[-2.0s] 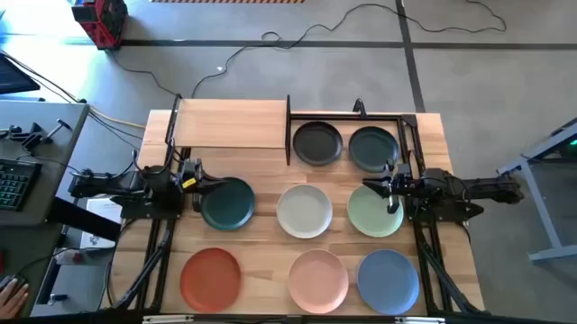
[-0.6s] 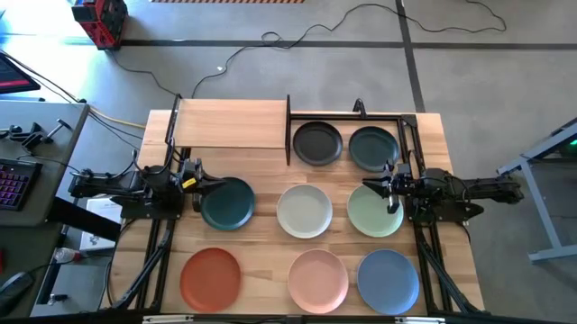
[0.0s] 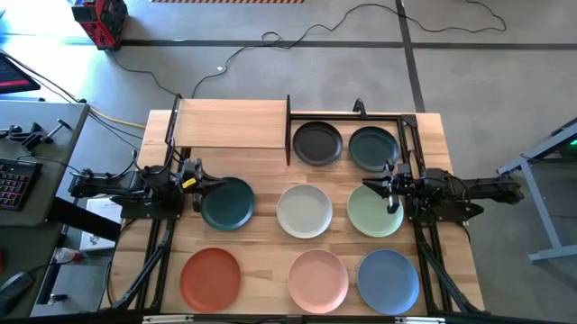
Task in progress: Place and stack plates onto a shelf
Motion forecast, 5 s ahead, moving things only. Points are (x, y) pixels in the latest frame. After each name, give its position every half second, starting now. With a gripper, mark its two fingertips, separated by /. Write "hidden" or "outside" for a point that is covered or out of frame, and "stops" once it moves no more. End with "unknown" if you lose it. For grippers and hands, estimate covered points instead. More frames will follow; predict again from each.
robot's left gripper: (227, 182)/(227, 182) (227, 182)/(227, 182) (225, 176)/(225, 176) (225, 175)/(225, 175) (224, 168)/(224, 168) (220, 159)/(220, 159) (209, 144)/(209, 144) (206, 130)/(206, 130) (219, 124)/(219, 124) (234, 140)/(234, 140) (236, 142)/(236, 142)
robot's right gripper: (362, 181)/(362, 180) (362, 181)/(362, 180) (362, 181)/(362, 180) (363, 181)/(362, 180) (363, 177)/(363, 176) (365, 173)/(365, 172) (385, 152)/(385, 151) (388, 137)/(389, 135) (379, 137)/(380, 135) (368, 146)/(369, 145) (357, 154)/(360, 148)

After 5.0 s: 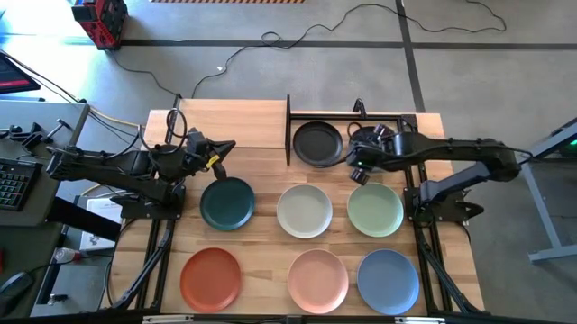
dark teal plate: (373, 148) (373, 148) (373, 148) (373, 148) (373, 148) (373, 148) (374, 147) (373, 144) (370, 139) (361, 126) (346, 105)
robot's left gripper: (236, 142)/(236, 142) (236, 142)/(236, 142) (236, 142)/(236, 142) (235, 142)/(235, 142) (234, 140)/(234, 140) (234, 140)/(234, 140) (234, 140)/(234, 140) (234, 140)/(234, 140) (234, 140)/(234, 141) (232, 139)/(236, 142) (233, 125)/(236, 127)
robot's right gripper: (357, 154)/(360, 148) (358, 156)/(362, 151) (360, 166)/(364, 161) (358, 167)/(361, 162) (359, 168)/(362, 163) (359, 170)/(363, 166) (362, 167)/(363, 166) (360, 161)/(360, 161) (354, 152)/(354, 152) (353, 148)/(353, 148) (343, 128)/(343, 128)

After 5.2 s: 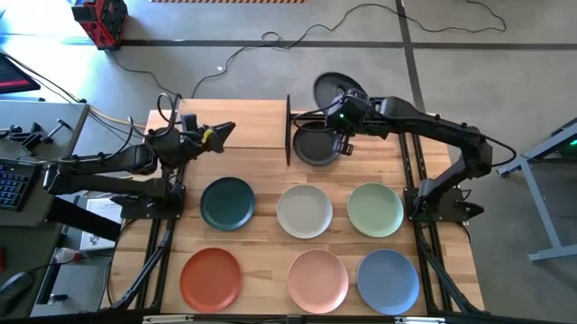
dark teal plate: (340, 96) (318, 88) (304, 117) (307, 146) (308, 146) (308, 147) (308, 145) (305, 143) (305, 140) (303, 142) (300, 145)
robot's left gripper: (233, 122)/(235, 122) (237, 100)/(240, 101) (259, 111)/(262, 111) (265, 133)/(268, 133) (272, 146)/(276, 146) (277, 144)/(281, 144) (276, 143)/(279, 144) (277, 141)/(277, 141) (277, 140)/(277, 140) stops
robot's right gripper: (335, 121)/(335, 121) (321, 120)/(321, 120) (320, 146)/(320, 146) (323, 167)/(323, 167) (322, 168)/(322, 168) (323, 168)/(323, 168) (321, 167)/(321, 167) (317, 166)/(317, 166) (317, 164)/(317, 164) (320, 166)/(317, 159) (320, 165)/(317, 157)

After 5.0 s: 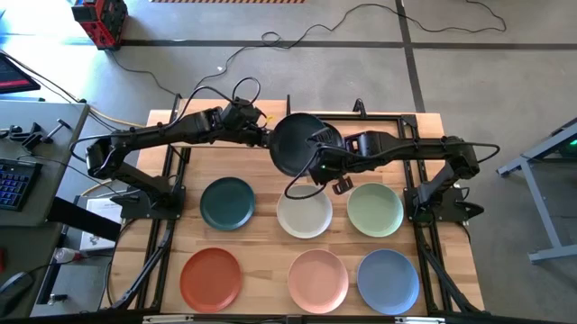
dark teal plate: (300, 145) (294, 135) (265, 123) (243, 116) (241, 116) (251, 115) (255, 117) (258, 119) (258, 118) (263, 117) (264, 119)
robot's left gripper: (273, 138)/(273, 138) (266, 128)/(266, 128) (238, 118)/(238, 118) (207, 118)/(207, 118) (214, 121)/(214, 121) (227, 118)/(227, 118) (230, 117)/(231, 117) (232, 119)/(235, 118) (227, 119)/(231, 119) (233, 108)/(236, 107) (236, 112)/(238, 112)
robot's right gripper: (320, 165)/(317, 157) (328, 161)/(325, 152) (332, 155)/(330, 146) (332, 156)/(331, 147) (332, 156)/(331, 147) (332, 158)/(331, 148) (332, 158)/(331, 148) (332, 158)/(331, 148) (332, 159)/(330, 149) (332, 159)/(331, 150) (336, 165)/(336, 156)

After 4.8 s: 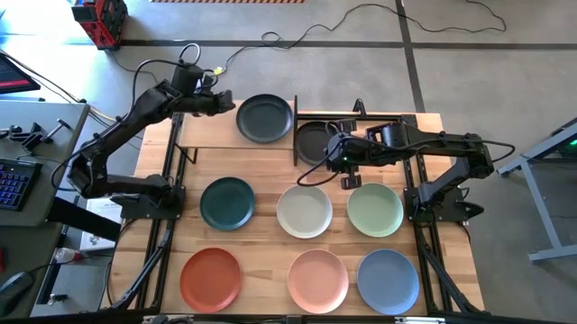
light green plate: (375, 210) (375, 210) (375, 210) (375, 210) (375, 210) (374, 206) (371, 200) (362, 191) (354, 157) (344, 136) (330, 140)
robot's left gripper: (232, 107)/(235, 106) (247, 136)/(249, 137) (258, 159)/(260, 161) (266, 170)/(269, 172) (270, 171)/(272, 173) (270, 172)/(272, 174) (270, 171)/(272, 173) (271, 171)/(273, 172) (283, 163)/(285, 164) (282, 159)/(285, 162) (279, 147)/(282, 147)
robot's right gripper: (332, 159)/(331, 150) (346, 180)/(348, 171) (356, 207)/(360, 200) (349, 220)/(354, 214) (348, 220)/(353, 214) (347, 221)/(352, 215) (351, 218)/(352, 218) (349, 205)/(349, 205) (345, 177)/(345, 177) (342, 158)/(342, 158) (339, 165)/(339, 165)

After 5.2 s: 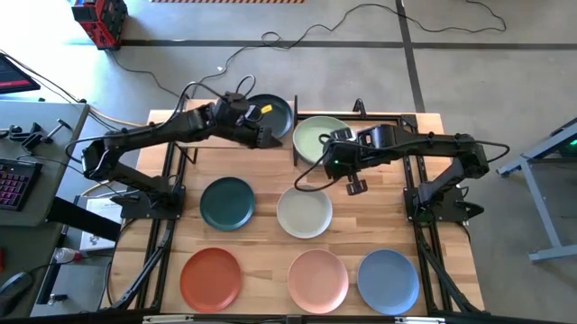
light green plate: (324, 141) (312, 140) (304, 141) (303, 142) (302, 141) (300, 138) (297, 134) (295, 130) (282, 118) (264, 106) (261, 108)
robot's left gripper: (279, 143)/(282, 144) (267, 131)/(271, 131) (266, 129)/(271, 129) (274, 137)/(279, 137) (276, 137)/(278, 138) (277, 136)/(277, 136) (275, 136)/(276, 136) (272, 130)/(273, 130) (258, 110)/(258, 110) (234, 107)/(234, 107) (236, 110)/(236, 110)
robot's right gripper: (336, 165)/(336, 165) (329, 164)/(329, 164) (323, 164)/(323, 164) (322, 165)/(322, 165) (320, 162)/(320, 162) (319, 162)/(319, 162) (321, 161)/(319, 155) (326, 159)/(323, 151) stops

